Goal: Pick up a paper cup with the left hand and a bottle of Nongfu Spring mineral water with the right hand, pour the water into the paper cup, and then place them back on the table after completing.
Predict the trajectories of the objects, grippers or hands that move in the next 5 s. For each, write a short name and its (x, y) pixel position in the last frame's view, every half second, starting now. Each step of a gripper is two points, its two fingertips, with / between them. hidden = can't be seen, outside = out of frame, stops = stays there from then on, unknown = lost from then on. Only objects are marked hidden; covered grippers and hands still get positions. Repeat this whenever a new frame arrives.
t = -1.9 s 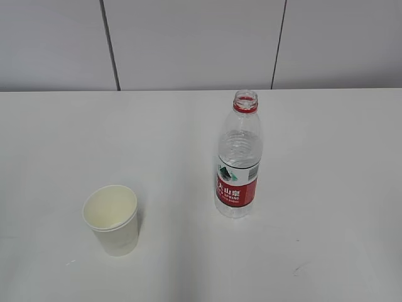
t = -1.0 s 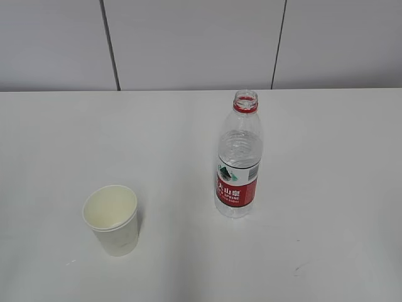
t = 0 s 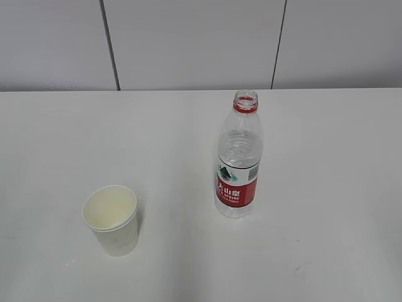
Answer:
robot's left gripper: outside outside outside outside outside/(6, 127) (35, 174)/(63, 187) (62, 227)/(84, 245) (76, 241)/(95, 260) (101, 227)/(121, 249) (112, 209)/(131, 231) (115, 212)/(129, 229)
robot's right gripper: outside outside outside outside (327, 117)/(363, 100) (286, 150)/(313, 130) (277, 159)/(302, 139) (271, 156)/(296, 137) (269, 157)/(293, 137) (266, 161)/(290, 141) (266, 160)/(290, 141)

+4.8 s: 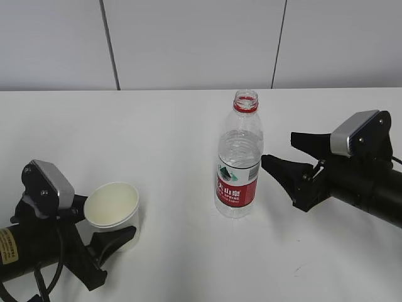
white paper cup: (113, 216) (113, 216) (113, 216) (113, 216) (113, 216) (113, 216) (113, 216) (119, 199) (134, 183) (147, 183) (155, 181)
clear water bottle with red label: (239, 159) (239, 159) (239, 159) (238, 156) (231, 152) (229, 151) (229, 150) (231, 146) (231, 137) (225, 122) (217, 108)
robot's left gripper: (114, 211)/(130, 230) (115, 212)/(129, 229) (115, 212)/(129, 229) (115, 212)/(129, 228) (115, 212)/(129, 228) (115, 212)/(129, 228) (115, 212)/(129, 228) (121, 194)/(135, 210) (137, 174)/(150, 188) (148, 169)/(159, 185) (165, 178)/(176, 196)
robot's right gripper: (266, 160)/(290, 141) (259, 179)/(281, 156) (246, 199)/(262, 174) (234, 192)/(248, 166) (223, 184)/(236, 160) (221, 181)/(233, 161) (223, 177)/(233, 161) (225, 173)/(234, 159) (226, 166)/(236, 152) (222, 142)/(231, 127) (216, 132)/(223, 114)

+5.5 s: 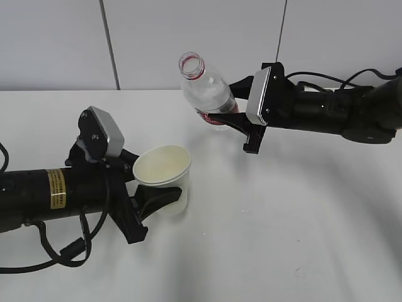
white paper cup: (163, 179) (164, 180) (165, 185) (166, 186) (166, 186) (178, 190) (180, 182) stops
clear water bottle with red label: (209, 94) (208, 96) (207, 98) (206, 92) (205, 87) (203, 86) (204, 86) (205, 85) stops
robot's left gripper: (165, 174)/(176, 191) (165, 175)/(176, 193) (167, 180)/(177, 198) (169, 183)/(178, 202) (168, 181)/(178, 199) (179, 185)/(189, 203) (179, 179)/(191, 196) (180, 178)/(192, 194) (179, 173)/(191, 189) (181, 177)/(192, 194) (183, 180)/(193, 198)
robot's right gripper: (213, 114)/(218, 94) (215, 113)/(218, 93) (215, 106)/(217, 86) (214, 92)/(215, 71) (212, 91)/(213, 70) (211, 89)/(212, 68) (212, 88)/(211, 67) (212, 87)/(211, 66) (213, 83)/(213, 62) (213, 83)/(212, 63) (212, 79)/(211, 60)

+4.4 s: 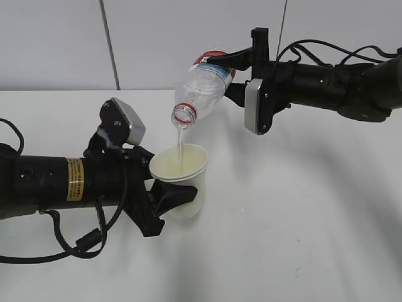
white paper cup: (180, 181) (181, 183) (183, 185) (183, 187) (183, 187) (183, 188) (183, 185) (180, 173) (173, 168) (156, 157) (155, 169)
clear water bottle with red label: (205, 85) (204, 83) (204, 81) (203, 79) (203, 78) (203, 77) (204, 76) (205, 79) (212, 76) (221, 61) (227, 78)
robot's left gripper: (180, 175)/(191, 191) (183, 180)/(193, 198) (183, 181)/(194, 198) (184, 182)/(194, 199) (184, 182)/(194, 199) (184, 182)/(194, 199) (184, 182)/(194, 200) (180, 169)/(190, 187) (174, 159)/(186, 176) (157, 151)/(169, 165) (158, 165)/(169, 180)
robot's right gripper: (213, 83)/(213, 63) (212, 80)/(212, 61) (212, 76)/(212, 56) (213, 74)/(213, 54) (213, 73)/(213, 53) (212, 73)/(212, 53) (212, 70)/(212, 50) (213, 80)/(214, 60) (212, 96)/(219, 78) (215, 83)/(225, 72) (219, 102)/(229, 93)

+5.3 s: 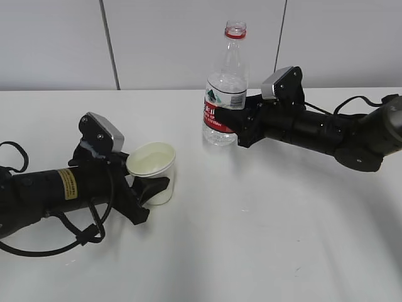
clear water bottle with red label: (225, 89) (225, 92) (225, 93) (224, 100) (223, 107) (222, 111) stops
robot's left gripper: (153, 168)/(166, 181) (151, 169)/(164, 181) (147, 172)/(165, 189) (135, 170)/(155, 187) (124, 181)/(145, 198) (123, 173)/(144, 189) (123, 173)/(144, 190) (103, 177)/(125, 194) (65, 159)/(90, 170) (14, 149)/(44, 152) (10, 148)/(40, 151)
robot's right gripper: (219, 113)/(229, 104) (218, 117)/(228, 108) (218, 117)/(228, 108) (219, 124)/(229, 114) (218, 133)/(228, 123) (215, 139)/(226, 125) (211, 147)/(225, 126) (239, 149)/(252, 129) (274, 128)/(292, 114) (324, 105)/(349, 102) (346, 115)/(373, 113)

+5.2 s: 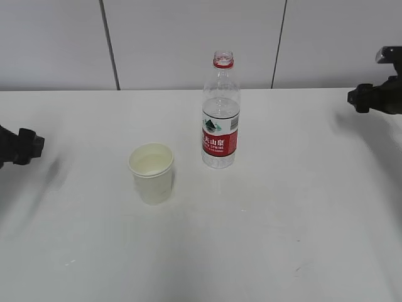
robot's left gripper: (6, 135)/(37, 139) outside/(27, 135) outside/(4, 128) outside outside outside stops
robot's right gripper: (356, 98)/(384, 95) (377, 75)/outside (357, 74)/(385, 81) (349, 79)/(376, 85) (349, 57)/(375, 64) (344, 40)/(368, 47) (347, 22)/(371, 29) (373, 37)/outside (386, 91)/outside (389, 124)/outside outside

